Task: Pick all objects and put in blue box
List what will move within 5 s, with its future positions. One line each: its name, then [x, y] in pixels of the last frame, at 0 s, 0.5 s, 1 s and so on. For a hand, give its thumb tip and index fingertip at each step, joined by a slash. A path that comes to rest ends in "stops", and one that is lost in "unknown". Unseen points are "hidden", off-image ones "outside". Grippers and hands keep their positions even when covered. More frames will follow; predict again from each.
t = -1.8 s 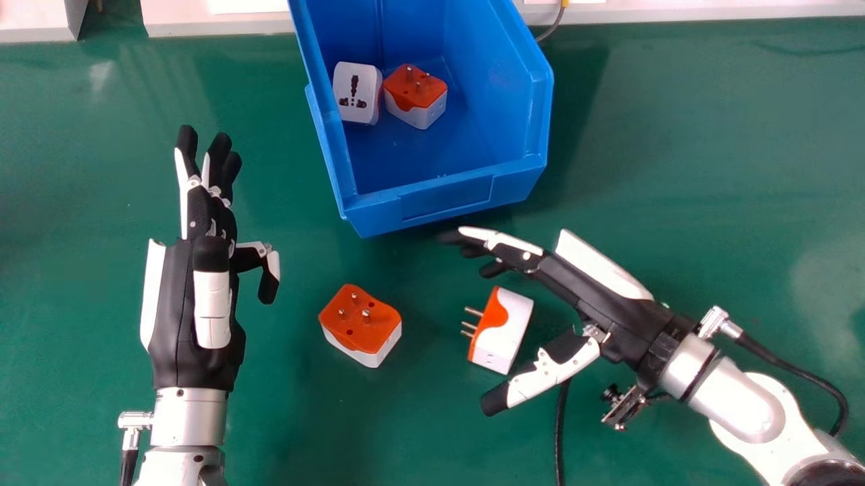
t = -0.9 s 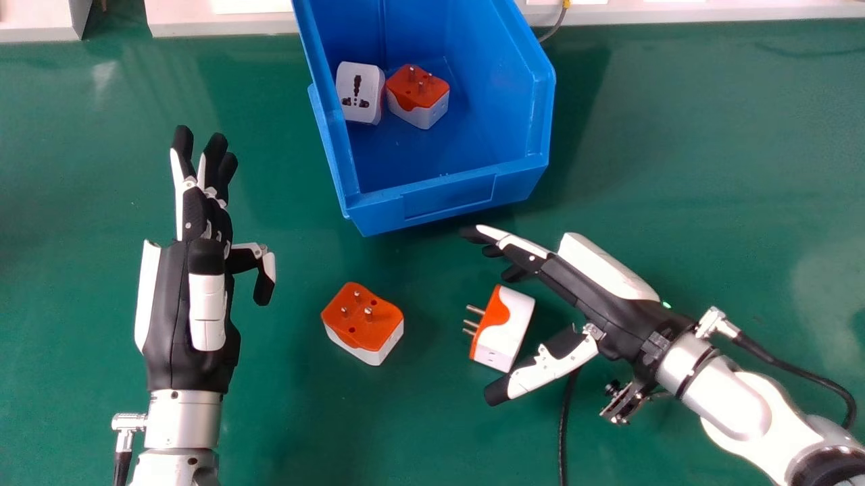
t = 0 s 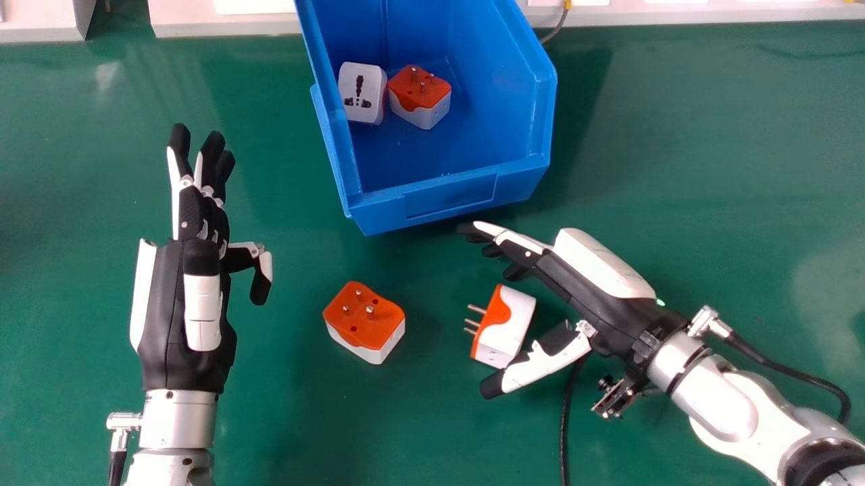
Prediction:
orange and white plug adapter: [500, 329] [503, 325] [515, 320] [516, 291] [488, 214] [460, 136] [415, 53] [403, 45] [416, 59] [427, 85] [438, 111]
left robot hand: [200, 246]/[180, 128] [203, 246]/[182, 128] [204, 246]/[182, 129] [205, 245]/[184, 129] [209, 242]/[188, 129] [213, 239]/[192, 128] [220, 231]/[200, 121] [215, 228]/[195, 116] [215, 228]/[194, 116] [212, 229]/[191, 117] [210, 231]/[187, 118]
right robot hand: [484, 390]/[459, 228] [501, 375]/[470, 258] [515, 368]/[491, 274] [514, 340]/[499, 254] [484, 268]/[476, 169] [453, 195]/[453, 84] [397, 110]/[434, 8] [383, 96]/[429, 6] [396, 110]/[408, 20] [408, 133]/[415, 47] [420, 156]/[422, 74]

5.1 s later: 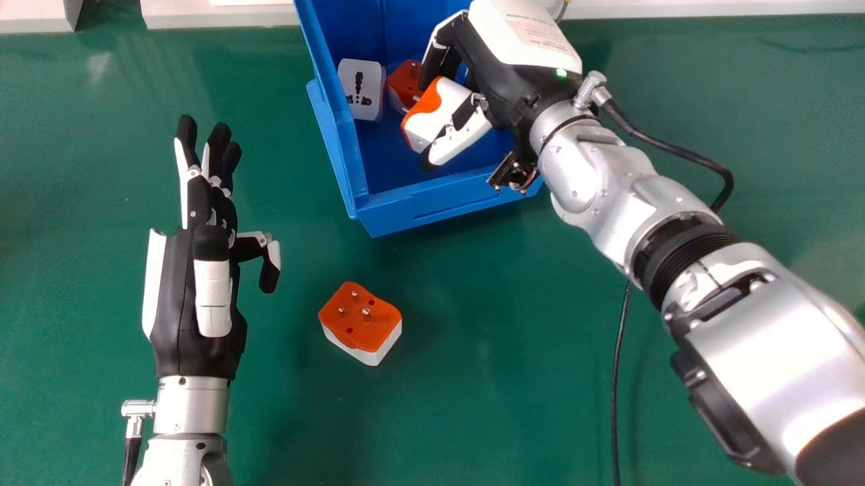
orange and white plug adapter: [441, 117] [395, 134] [389, 117] stops
left robot hand: [210, 231]/[186, 119] [215, 232]/[192, 120] [218, 235]/[197, 120] [214, 238]/[190, 126] [212, 241]/[187, 130] [210, 244]/[182, 133] [207, 243]/[172, 133] stops
right robot hand: [423, 162]/[424, 81] [395, 132]/[443, 7] [439, 140]/[480, 9] [553, 243]/[557, 25] [545, 329]/[551, 106] [483, 422]/[471, 210] [417, 442]/[394, 240] [395, 449]/[363, 252] [395, 444]/[360, 249] [389, 443]/[354, 253] [381, 445]/[346, 262]

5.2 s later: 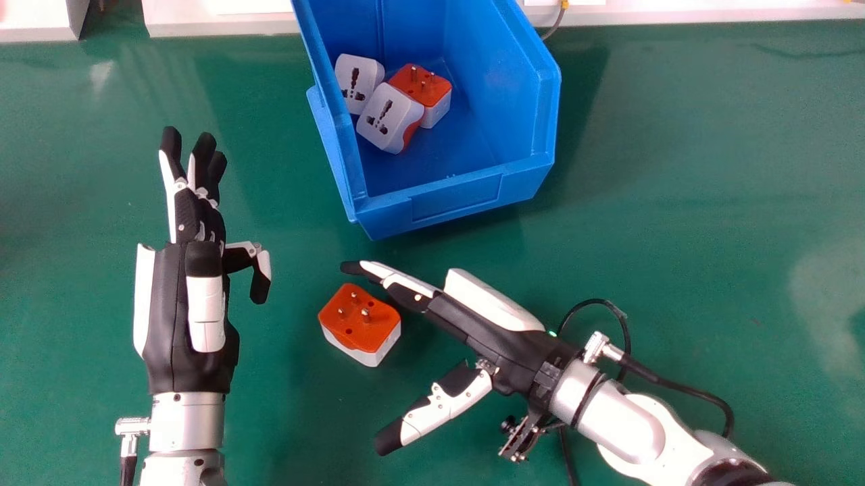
orange and white plug adapter: [361, 325] [361, 325] [361, 325] [361, 325] [361, 325] [363, 329] [375, 341] [396, 342] [405, 340] stops
right robot hand: [378, 446]/[343, 266] [370, 441]/[333, 263] [354, 431]/[318, 258] [342, 415]/[301, 252] [342, 409]/[293, 256] [345, 407]/[295, 286] [347, 405]/[310, 328] [358, 393]/[330, 332] [354, 369]/[332, 306] [370, 289]/[369, 219] [446, 337]/[419, 263]

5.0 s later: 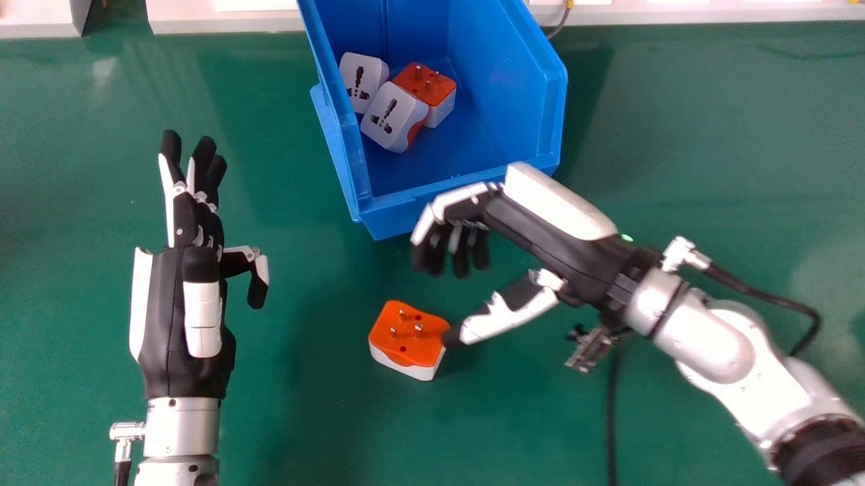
right robot hand: [446, 337]/[419, 263] [468, 371]/[420, 240] [491, 404]/[420, 216] [451, 411]/[390, 225] [414, 417]/[347, 234] [415, 429]/[342, 254] [424, 434]/[343, 268] [426, 429]/[335, 269] [419, 426]/[323, 270] [416, 424]/[329, 287] [415, 423]/[347, 316]

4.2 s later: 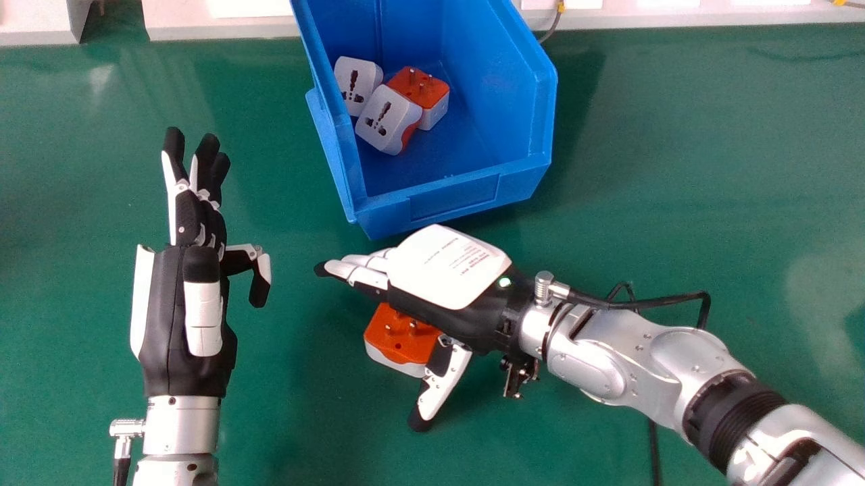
orange and white plug adapter: [407, 340] [410, 344] [414, 347] [427, 336] [455, 304] [477, 278] [453, 139] [423, 63] [429, 46] [441, 61] [445, 89]
left robot hand: [201, 251]/[174, 131] [201, 249]/[173, 128] [200, 247]/[172, 126] [201, 246]/[173, 125] [204, 248]/[175, 127] [205, 252]/[174, 134] [211, 251]/[178, 134] [218, 244]/[185, 131] [214, 236]/[180, 124] stops
right robot hand: [416, 425]/[318, 270] [415, 424]/[336, 299] [414, 422]/[354, 327] [421, 405]/[374, 330] [438, 363]/[397, 296] [459, 337]/[414, 270] [423, 204]/[384, 126] [392, 126]/[361, 38] [399, 103]/[377, 23] [405, 101]/[391, 27] [400, 112]/[384, 40]

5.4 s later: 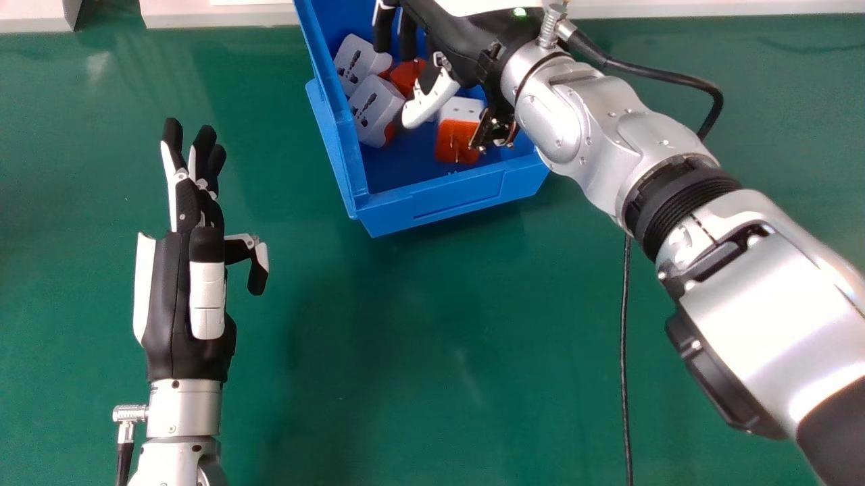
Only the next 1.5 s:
left robot hand: [207, 232]/[172, 122] [211, 235]/[177, 123] [215, 238]/[183, 124] [219, 240]/[189, 126]
right robot hand: [404, 124]/[381, 50] [526, 180]/[475, 54] [648, 235]/[569, 58] [770, 290]/[662, 62]

